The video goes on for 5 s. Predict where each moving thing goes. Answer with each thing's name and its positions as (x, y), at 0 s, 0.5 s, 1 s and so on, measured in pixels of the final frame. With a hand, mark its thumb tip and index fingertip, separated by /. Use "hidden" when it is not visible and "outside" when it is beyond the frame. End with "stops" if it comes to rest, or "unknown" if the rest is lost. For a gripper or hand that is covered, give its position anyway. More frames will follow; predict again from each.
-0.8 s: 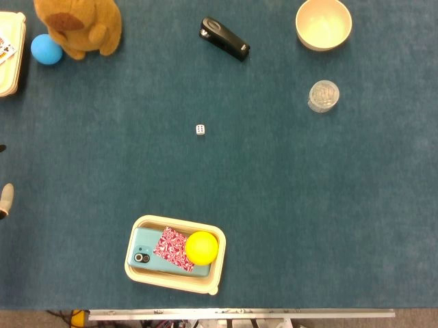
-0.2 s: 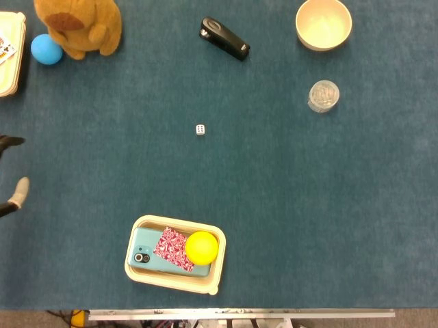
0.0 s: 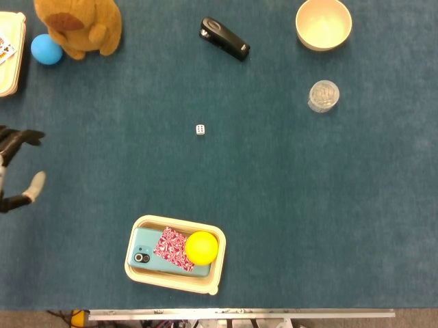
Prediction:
small white die: (201, 130) (201, 130) (201, 130) (201, 130) (201, 130) (200, 128) (199, 122) (199, 115) stops
robot hand: (42, 173)/(44, 135) (93, 173)/(102, 129) (141, 172)/(155, 127) (176, 169)/(182, 137) (194, 168)/(200, 139) (202, 163)/(207, 137) (198, 155)/(201, 129) (197, 145)/(201, 118) (205, 137)/(208, 109) (208, 134)/(209, 109) (204, 134)/(204, 111)

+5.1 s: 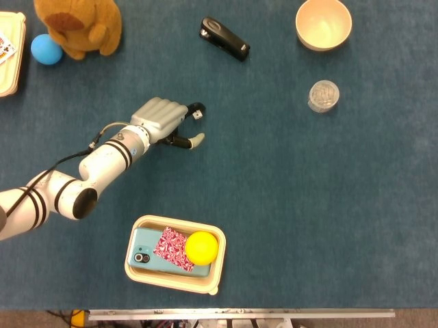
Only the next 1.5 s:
robot hand: (203, 135)/(203, 111) (192, 137)/(193, 111) (184, 124)/(184, 94) (135, 108)/(130, 67)

